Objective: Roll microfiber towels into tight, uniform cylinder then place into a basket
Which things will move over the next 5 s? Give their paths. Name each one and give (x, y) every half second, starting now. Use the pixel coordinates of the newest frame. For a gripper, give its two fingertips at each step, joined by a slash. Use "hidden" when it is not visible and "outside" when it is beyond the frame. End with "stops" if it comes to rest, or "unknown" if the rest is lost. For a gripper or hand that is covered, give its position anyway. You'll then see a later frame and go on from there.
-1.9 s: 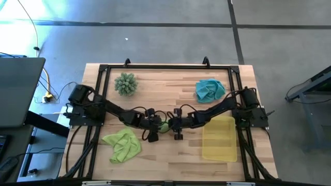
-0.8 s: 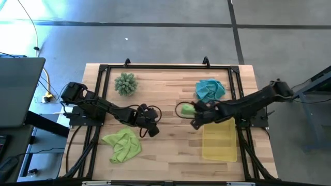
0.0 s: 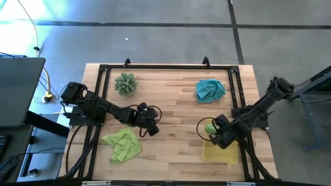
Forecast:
rolled green towel: (213, 128) (219, 132) (211, 133) (206, 132) stops
teal microfiber towel: (209, 90) (209, 90) (209, 90) (209, 90) (209, 90) (209, 90) (209, 90) (209, 90) (209, 90) (209, 91) (203, 94)
robot's right gripper: (219, 133)/(219, 133) (228, 136)/(228, 136) (215, 134)/(216, 134) (206, 130)/(206, 130) (203, 132)/(206, 132) (205, 128)/(211, 127) (217, 99)/(223, 98) (216, 86)/(222, 85) (217, 86)/(222, 85) (220, 87)/(221, 86) (215, 87)/(215, 87)

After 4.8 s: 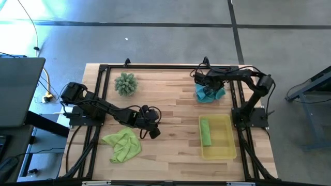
teal microfiber towel: (209, 91) (194, 98) (185, 103) (179, 108) (179, 109) (180, 109) (180, 109) (178, 112) (172, 118) (167, 121) (165, 119)
robot's left gripper: (159, 119)/(160, 122) (160, 117)/(162, 121) (171, 113)/(172, 118) (173, 104)/(175, 109) (172, 106)/(173, 111) (172, 109)/(173, 114) (176, 104)/(177, 108) (172, 110)/(172, 110) (157, 113)/(157, 113) (151, 116)/(151, 117) (149, 107)/(150, 111)
robot's right gripper: (219, 87)/(219, 87) (202, 94)/(202, 94) (190, 103)/(190, 103) (183, 104)/(183, 104) (183, 98)/(183, 98) (181, 102)/(181, 102) (181, 102)/(181, 102) (181, 113)/(181, 113) (181, 109)/(181, 109) (177, 115)/(177, 115) (175, 105)/(175, 105)

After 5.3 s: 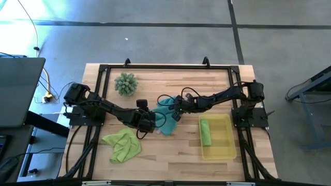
teal microfiber towel: (166, 116) (166, 115) (166, 115) (166, 116) (166, 119) (164, 122) (164, 120) (163, 119) (163, 119) (163, 119) (162, 109)
robot's left gripper: (149, 110)/(150, 114) (159, 118)/(160, 122) (160, 112)/(161, 116) (160, 113)/(161, 114) (155, 117)/(155, 117) (152, 116)/(152, 116) (148, 112)/(148, 112) (148, 111)/(148, 111) (147, 111)/(147, 111) (147, 111)/(147, 111) (146, 106)/(146, 106)
robot's right gripper: (175, 107)/(175, 107) (176, 104)/(176, 104) (176, 105)/(176, 105) (177, 106)/(177, 106) (173, 116)/(173, 116) (176, 125)/(176, 123) (184, 120)/(184, 118) (181, 115)/(181, 114) (180, 116)/(181, 112) (180, 118)/(181, 116) (181, 112)/(181, 112)

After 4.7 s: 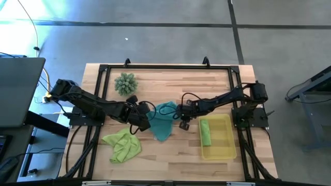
teal microfiber towel: (162, 119) (162, 101) (161, 83) (164, 92) (168, 108) (169, 111) (170, 108) (170, 107) stops
robot's left gripper: (147, 110)/(147, 110) (144, 99)/(144, 99) (137, 72)/(137, 72) (151, 104)/(151, 104) (154, 133)/(154, 133) (153, 115)/(153, 115) (152, 104)/(152, 104) (152, 96)/(152, 96) (152, 96)/(152, 96) (152, 96)/(152, 96) (150, 92)/(151, 94)
robot's right gripper: (181, 117)/(181, 117) (182, 104)/(182, 104) (187, 71)/(187, 71) (189, 98)/(189, 98) (189, 127)/(189, 127) (188, 114)/(188, 114) (187, 103)/(187, 103) (187, 97)/(187, 97) (187, 96)/(187, 96) (189, 96)/(189, 92) (187, 105)/(187, 101)

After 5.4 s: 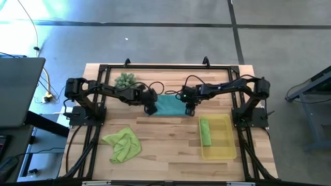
robot's left gripper: (151, 97)/(153, 100) (152, 112)/(154, 115) (161, 113)/(162, 117) (151, 112)/(152, 115) (159, 117)/(160, 121) (160, 116)/(159, 120) (158, 120)/(158, 124) (161, 125)/(160, 129) (162, 127)/(160, 131) (164, 126)/(163, 130) (164, 126)/(163, 129)
robot's right gripper: (187, 107)/(188, 104) (185, 97)/(186, 94) (183, 98)/(185, 95) (185, 100)/(188, 97) (181, 91)/(182, 88) (179, 113)/(179, 110) (179, 113)/(179, 110) (182, 121)/(180, 117) (184, 128)/(181, 124) (192, 128)/(190, 123) (185, 130)/(182, 125)

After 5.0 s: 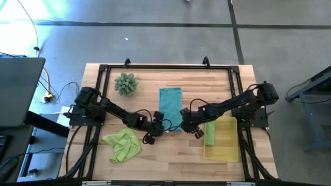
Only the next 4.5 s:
robot's left gripper: (164, 126)/(163, 129) (163, 128)/(162, 131) (162, 129)/(162, 132) (161, 133)/(161, 133) (160, 126)/(160, 126) (160, 124)/(160, 124) (160, 123)/(160, 123) (160, 123)/(160, 123) (160, 123)/(160, 123) (159, 119)/(159, 124)
robot's right gripper: (185, 130)/(182, 125) (182, 132)/(179, 127) (181, 131)/(180, 129) (179, 131)/(179, 131) (177, 124)/(177, 124) (177, 119)/(177, 119) (180, 120)/(179, 116) (178, 125)/(177, 122) stops

